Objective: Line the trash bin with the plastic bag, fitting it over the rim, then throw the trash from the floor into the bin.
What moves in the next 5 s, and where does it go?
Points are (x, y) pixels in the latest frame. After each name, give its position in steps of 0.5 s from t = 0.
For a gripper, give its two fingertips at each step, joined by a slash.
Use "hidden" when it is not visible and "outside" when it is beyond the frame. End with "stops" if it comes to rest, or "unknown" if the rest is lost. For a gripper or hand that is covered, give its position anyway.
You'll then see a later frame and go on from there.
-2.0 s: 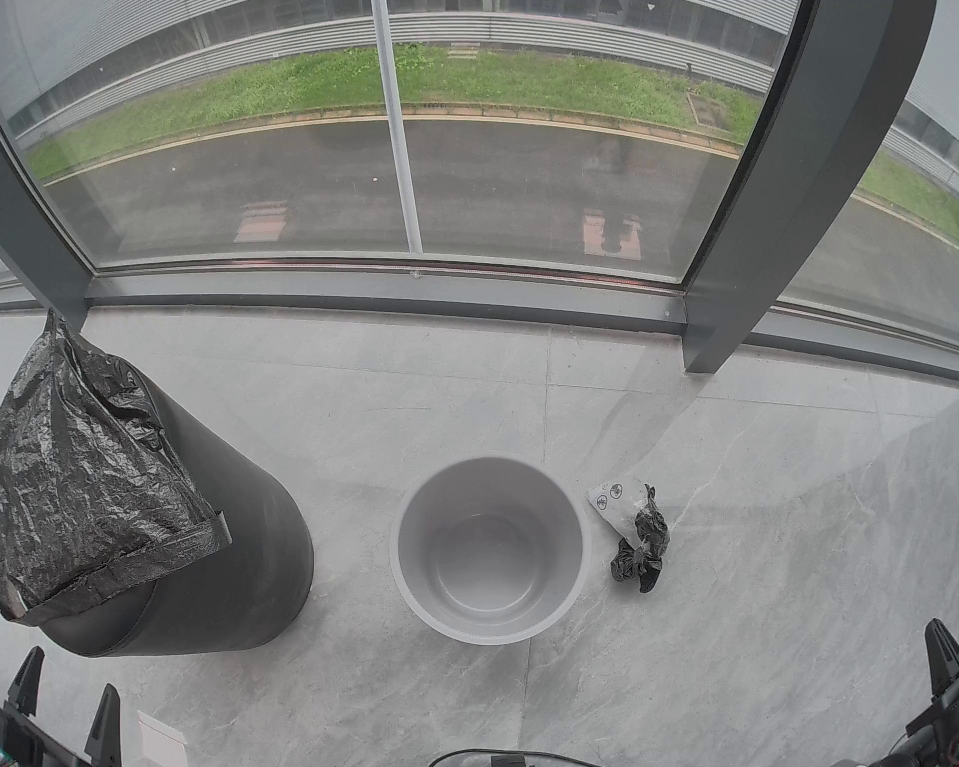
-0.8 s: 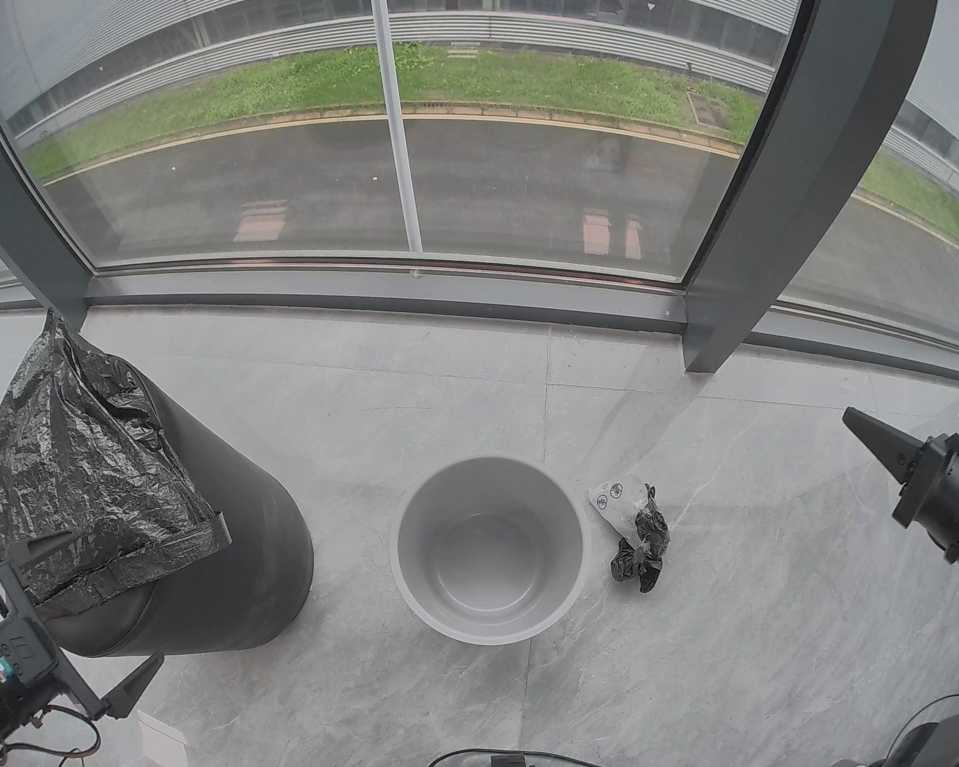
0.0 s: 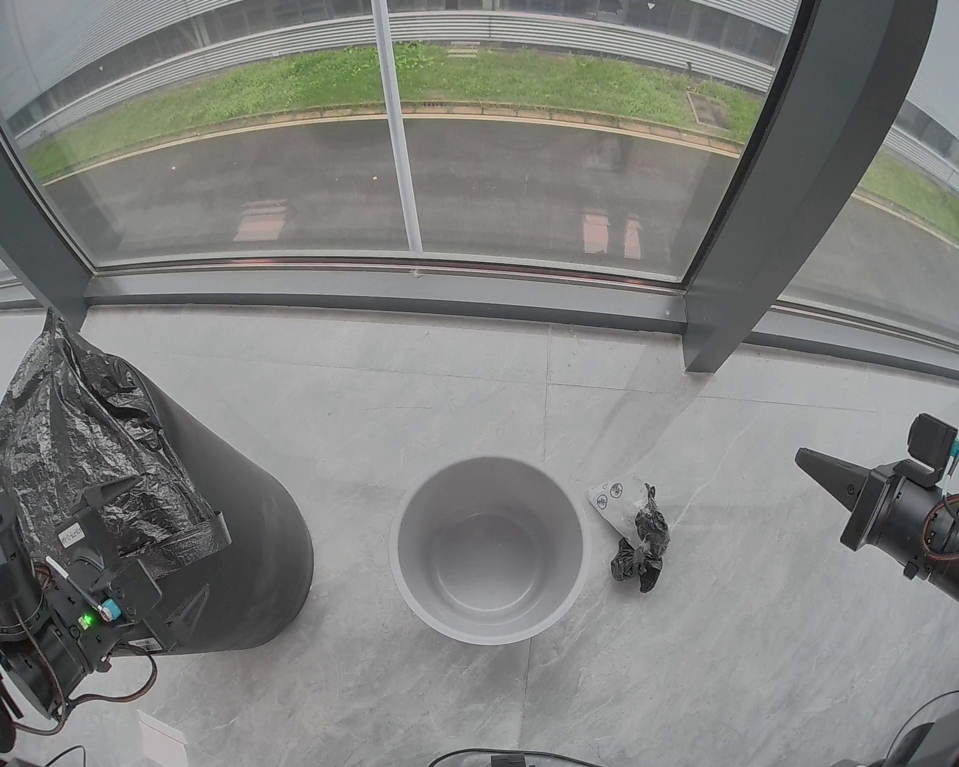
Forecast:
black plastic bag: (93, 479) (93, 479) (93, 478) (90, 460) (105, 429) (196, 428) (307, 435) (398, 432) (409, 390) (420, 348) (423, 294)
robot's left gripper: (148, 488)/(209, 590) (155, 475)/(214, 570) (149, 460)/(211, 554) (172, 496)/(186, 515) (186, 461)/(189, 465) (250, 349)/(254, 349) (332, 346)/(331, 341) (364, 324)/(361, 317) (352, 291)/(346, 282) (387, 201)/(384, 192) (415, 181)/(414, 172)
robot's right gripper: (802, 455)/(804, 455) (796, 460)/(798, 460) (795, 461)/(797, 460) (796, 460)/(798, 460) (797, 462)/(799, 462) (796, 479)/(798, 479) (796, 489)/(798, 489) (790, 504)/(792, 503) (695, 491)/(698, 490) (525, 559)/(612, 513) (435, 650)/(533, 586)

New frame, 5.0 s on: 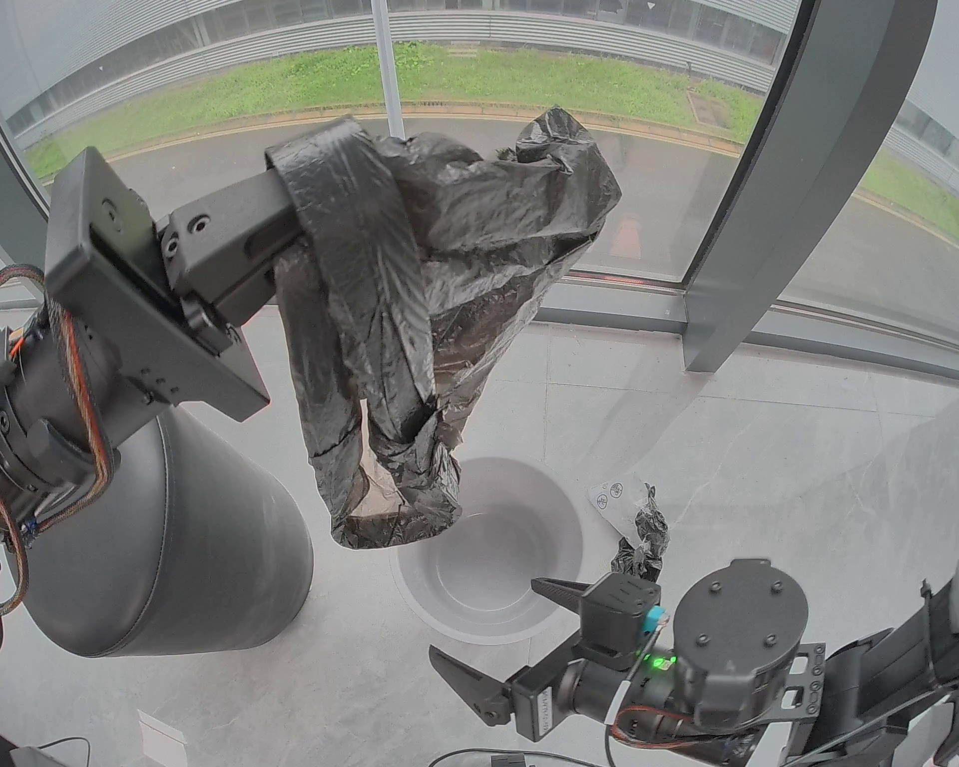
black plastic bag: (423, 294) (420, 318) (415, 327) (411, 337) (442, 430) (481, 544) (510, 596) (506, 577) (479, 550) (482, 548) (498, 572)
robot's left gripper: (415, 181)/(414, 172) (410, 176)/(408, 167) (393, 164)/(390, 154) (388, 200)/(385, 190) (381, 361)/(380, 357) (409, 461)/(410, 457) (420, 541)/(421, 538) (428, 518)/(429, 515) (422, 510)/(423, 507) (429, 515)/(430, 513) (434, 543)/(435, 541)
robot's right gripper: (435, 650)/(533, 586) (398, 544)/(503, 508) (393, 508)/(472, 482) (465, 531)/(469, 529) (541, 573)/(545, 570) (562, 620)/(565, 616) (598, 628)/(600, 625) (578, 602)/(580, 600) (532, 557)/(534, 555) (534, 557)/(536, 556) (554, 595)/(556, 594)

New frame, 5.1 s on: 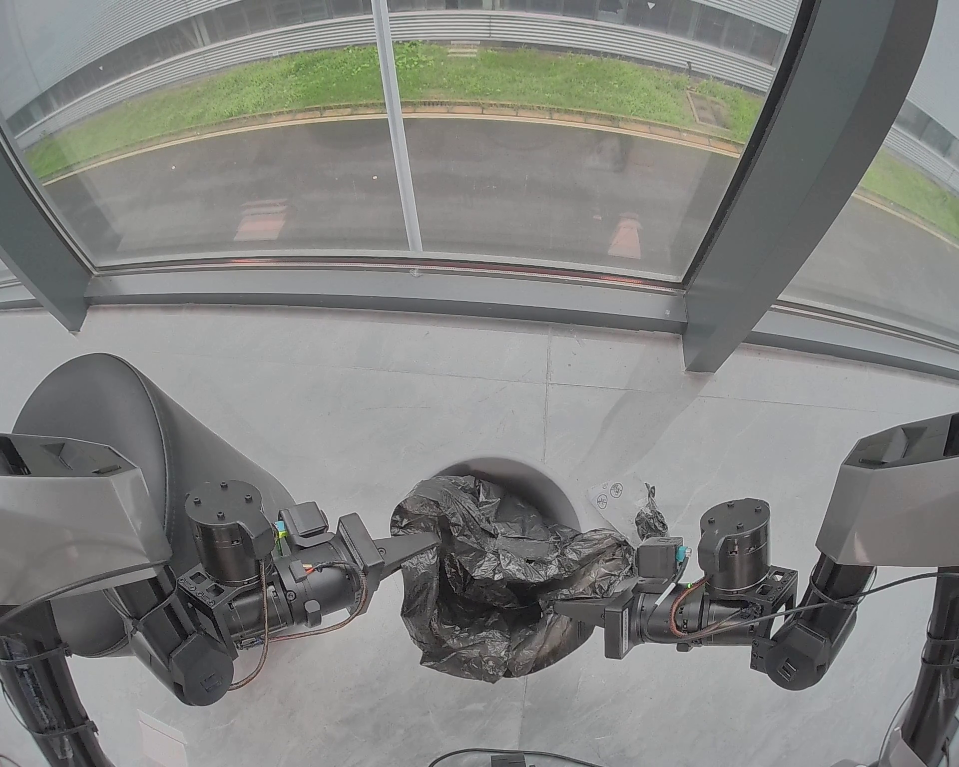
black plastic bag: (501, 577) (498, 581) (491, 578) (493, 571) (491, 568) (491, 566) (493, 566) (496, 562) (495, 554) (493, 539) (491, 529)
robot's left gripper: (435, 550)/(437, 547) (437, 555)/(438, 552) (437, 553)/(439, 551) (438, 538)/(439, 536) (437, 529)/(438, 527) (434, 523)/(435, 521) (434, 525)/(436, 523) (433, 526)/(434, 525) (406, 525)/(409, 526) (388, 510)/(391, 511) (397, 480)/(401, 481)
robot's right gripper: (559, 605)/(561, 604) (549, 624)/(579, 604) (565, 587)/(612, 557) (579, 539)/(636, 513) (517, 527)/(584, 485) (498, 547)/(563, 501) (517, 533)/(541, 516) (540, 496)/(543, 494) (548, 476)/(551, 474) (548, 451)/(551, 449) (550, 430)/(554, 429)

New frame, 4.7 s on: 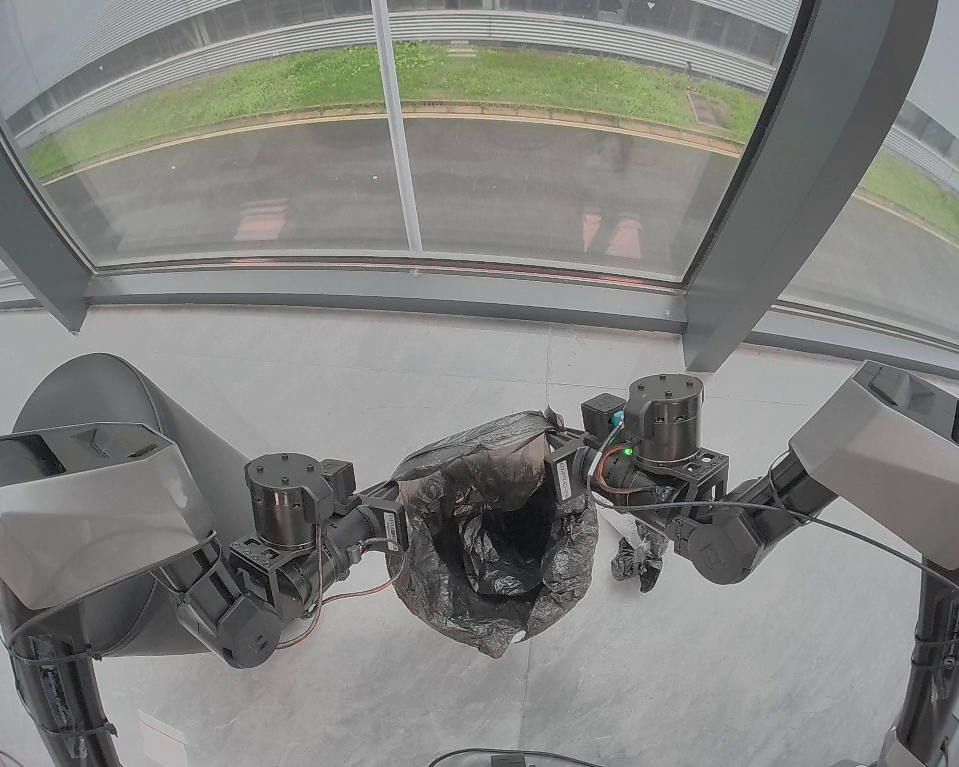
black plastic bag: (494, 532) (489, 527) (489, 528) (490, 529) (490, 531) (489, 533) (470, 538) (479, 551) stops
gray round trash bin: (490, 550) (489, 545) (489, 545) (489, 545) (488, 545) (487, 545) (469, 549) (479, 558) stops
robot's left gripper: (395, 493)/(399, 494) (396, 476)/(399, 476) (380, 474)/(408, 478) (356, 475)/(427, 484) (347, 477)/(418, 486) (346, 480)/(415, 487) (331, 484)/(397, 489) (358, 500)/(428, 505) (366, 517)/(441, 522) (342, 502)/(420, 507) (327, 493)/(398, 493)
robot's right gripper: (550, 434)/(554, 432) (550, 430)/(553, 429) (551, 430)/(554, 429) (553, 421)/(556, 420) (527, 433)/(580, 417) (520, 432)/(587, 413) (537, 437)/(601, 419) (540, 434)/(605, 417) (551, 430)/(620, 417) (616, 468)/(677, 461) (607, 485)/(663, 477)

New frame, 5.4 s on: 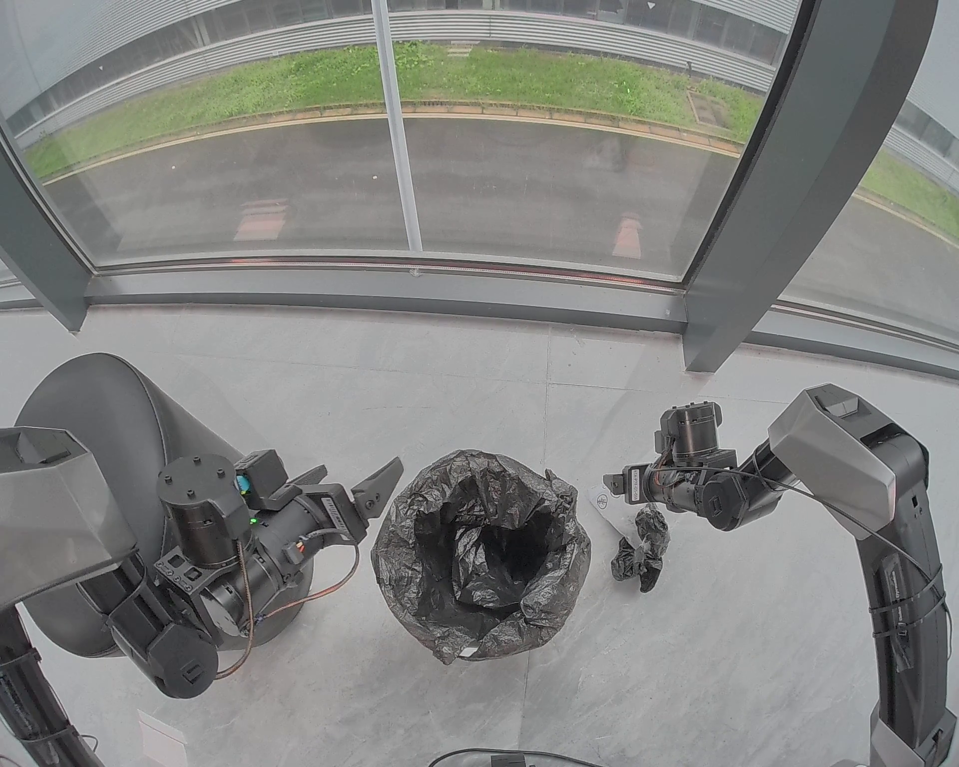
crumpled black and white wrapper: (634, 532) (634, 532) (634, 532) (634, 532) (634, 532) (634, 532) (634, 532) (634, 532) (633, 533) (639, 522) (646, 411)
robot's left gripper: (333, 477)/(403, 471) (441, 483)/(516, 483) (454, 520)/(522, 520) (426, 520)/(487, 519) (455, 521)/(520, 517) (341, 439)/(390, 413) (279, 410)/(311, 387) (282, 420)/(314, 397) stops
robot's right gripper: (609, 478)/(664, 472) (614, 469)/(669, 464) (614, 457)/(670, 455) (616, 454)/(672, 451) (617, 458)/(673, 455) (619, 470)/(674, 463) (627, 484)/(678, 465) (605, 496)/(655, 476) (603, 507)/(649, 488) (626, 496)/(630, 495) (643, 374)/(647, 374)

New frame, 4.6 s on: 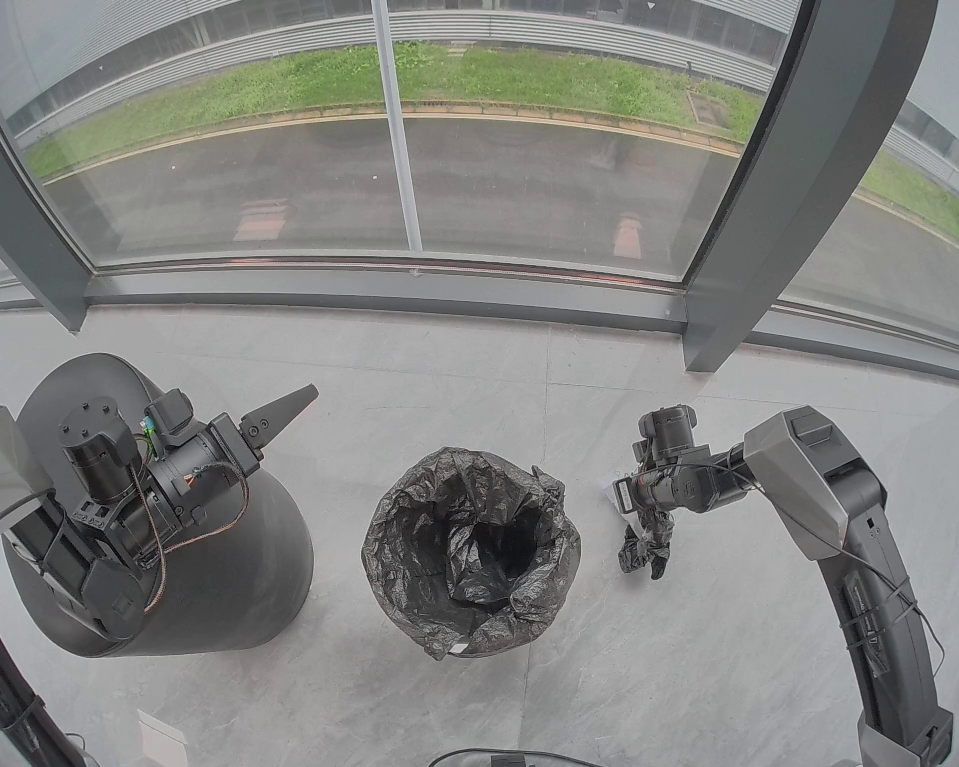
crumpled black and white wrapper: (641, 520) (647, 383) (578, 435) (508, 486) (454, 530) (462, 545) (468, 558) stops
robot's right gripper: (629, 486)/(633, 485) (643, 338)/(647, 337) (505, 387)/(512, 384) (437, 481)/(443, 477) (442, 494)/(447, 491) (453, 514)/(459, 512) (460, 521)/(466, 518) (459, 525)/(468, 520) (425, 532)/(496, 495) (414, 551)/(485, 513) (402, 556)/(468, 525)

